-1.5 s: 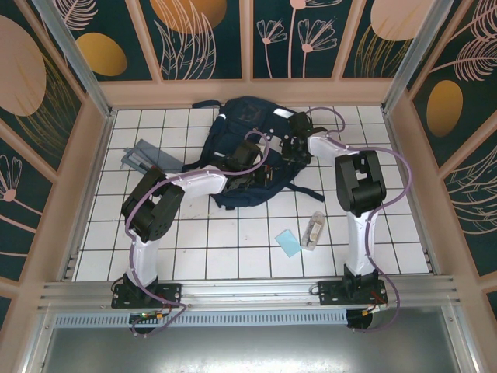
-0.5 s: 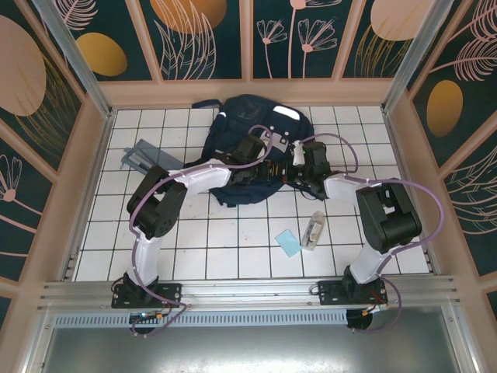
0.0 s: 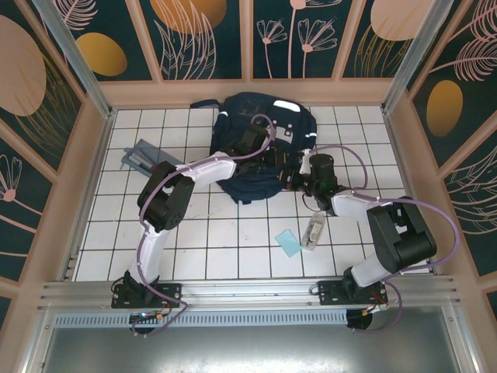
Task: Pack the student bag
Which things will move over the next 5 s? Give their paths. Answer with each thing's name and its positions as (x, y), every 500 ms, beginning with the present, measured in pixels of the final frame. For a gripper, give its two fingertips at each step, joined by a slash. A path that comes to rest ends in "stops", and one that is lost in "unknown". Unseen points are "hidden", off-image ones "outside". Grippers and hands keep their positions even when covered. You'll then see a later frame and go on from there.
navy backpack: (262, 145) (266, 145) (271, 145) (276, 145) (276, 145) (272, 145) (268, 144) (261, 143) (247, 143) stops
robot's left gripper: (279, 158)/(282, 158) (239, 143)/(261, 141) (232, 167)/(247, 162) (237, 169)/(255, 164) (242, 163)/(259, 158) (224, 141)/(243, 137) (225, 143)/(243, 138) (245, 164)/(262, 159) (235, 173)/(253, 170) (231, 183)/(245, 182) (234, 185)/(237, 185)
robot's right gripper: (281, 175)/(281, 175) (296, 170)/(296, 170) (282, 174)/(282, 174) (285, 159)/(286, 159) (314, 160)/(324, 167) (260, 181)/(272, 187) (291, 157)/(306, 165) (277, 175)/(280, 177) (258, 180)/(259, 181) (254, 181)/(254, 181) (254, 181)/(254, 182)

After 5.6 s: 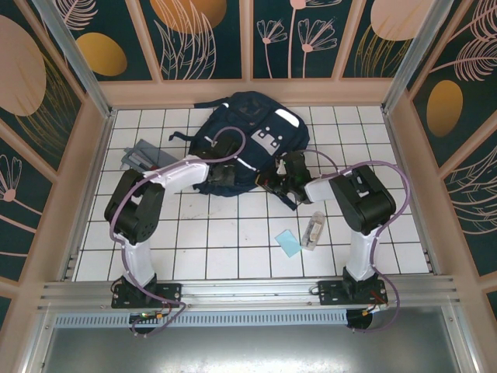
robot's left gripper: (222, 178)/(222, 178) (218, 172)/(225, 172) (239, 178)/(249, 179) (236, 182)/(242, 183) (240, 183)/(240, 183) (218, 175)/(218, 175) (228, 177)/(240, 176) (227, 186)/(240, 186) (228, 180)/(241, 180) (230, 182)/(239, 183) (234, 183)/(235, 183)

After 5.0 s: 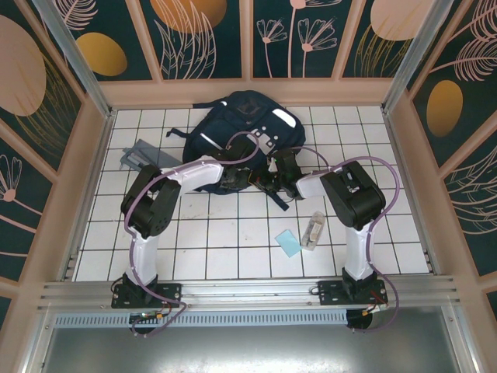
robot's left gripper: (234, 184)/(235, 184) (219, 178)/(219, 178) (215, 178)/(220, 179) (216, 182)/(217, 182) (217, 182)/(218, 182) (217, 182)/(217, 182) (216, 181)/(217, 181) (213, 176)/(228, 174) (226, 169)/(242, 168) (225, 170)/(237, 171) (228, 174)/(229, 174)
robot's right gripper: (250, 180)/(250, 180) (251, 180)/(251, 180) (254, 178)/(257, 180) (250, 156)/(257, 159) (247, 167)/(257, 174) (250, 168)/(251, 168) (251, 156)/(251, 156) stops

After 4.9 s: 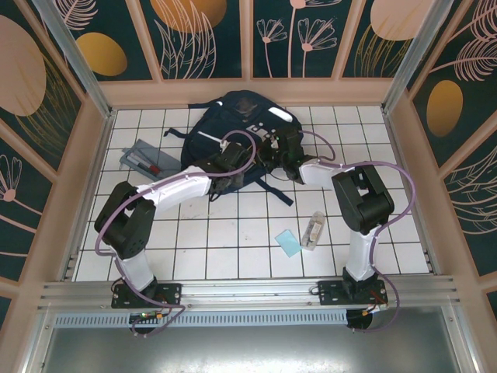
navy backpack: (240, 141) (242, 142) (244, 142) (228, 152) (222, 155) (225, 152) (230, 149) (242, 148) (246, 148) stops
grey translucent pencil pouch: (151, 162) (151, 162) (151, 162) (146, 171) (144, 174) stops
robot's left gripper: (230, 172)/(231, 172) (207, 165)/(207, 165) (207, 157)/(207, 157) (237, 176)/(237, 176) (252, 166)/(252, 166) (244, 170)/(244, 170) (217, 167)/(217, 167) (178, 165)/(178, 165) (207, 156)/(217, 153) (223, 178)/(235, 172) (235, 171)/(236, 170)
robot's right gripper: (248, 152)/(248, 152) (252, 153)/(252, 153) (261, 147)/(261, 148) (268, 133)/(278, 141) (264, 156)/(273, 167) (258, 161)/(259, 162) (260, 159)/(260, 160) (279, 155)/(280, 156) (277, 155)/(285, 162) (267, 155)/(275, 160) (265, 164)/(277, 172)

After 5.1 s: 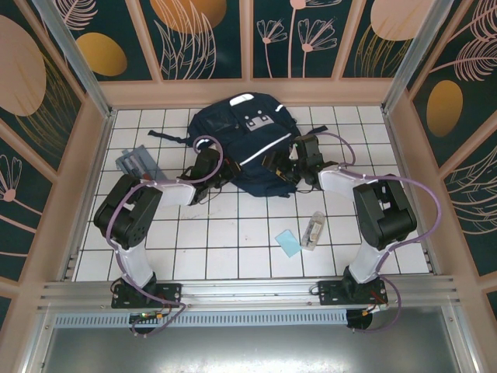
robot's left gripper: (236, 168)/(237, 168) (238, 153)/(238, 152) (235, 152)/(239, 149) (228, 169)/(238, 162) (226, 167)/(237, 162) (223, 163)/(238, 161) (228, 172)/(243, 173) (234, 165)/(249, 166) (243, 166)/(253, 165) (251, 166)/(260, 164) (259, 166)/(266, 164)
robot's right gripper: (265, 164)/(277, 172) (269, 164)/(282, 172) (276, 139)/(287, 146) (275, 151)/(285, 158) (275, 151)/(276, 151) (266, 126)/(266, 126) (264, 122)/(264, 123) (264, 121)/(264, 121) (264, 119)/(264, 119) stops

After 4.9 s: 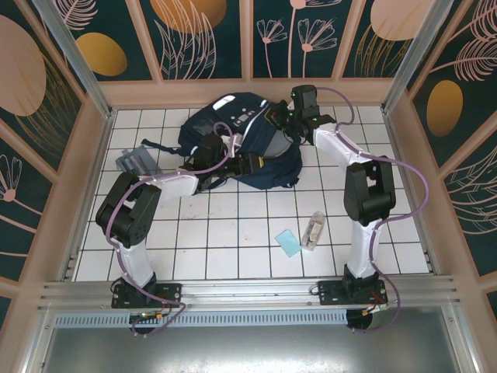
robot's left gripper: (255, 165)/(262, 163) (258, 160)/(268, 159) (245, 168)/(258, 165) (249, 174)/(258, 172) (251, 176)/(252, 176) (244, 176)/(244, 176) (244, 179)/(244, 179) (257, 171)/(258, 171) (263, 173)/(263, 173) (254, 179)/(255, 179) (224, 178)/(224, 178)
robot's right gripper: (267, 117)/(267, 117) (264, 122)/(264, 122) (262, 124)/(263, 124) (262, 125)/(262, 125) (266, 128)/(266, 128) (269, 132)/(269, 132) (267, 132)/(271, 136) (271, 145)/(278, 154) (261, 152)/(263, 154) (261, 154)/(262, 155) (264, 157)/(265, 158)

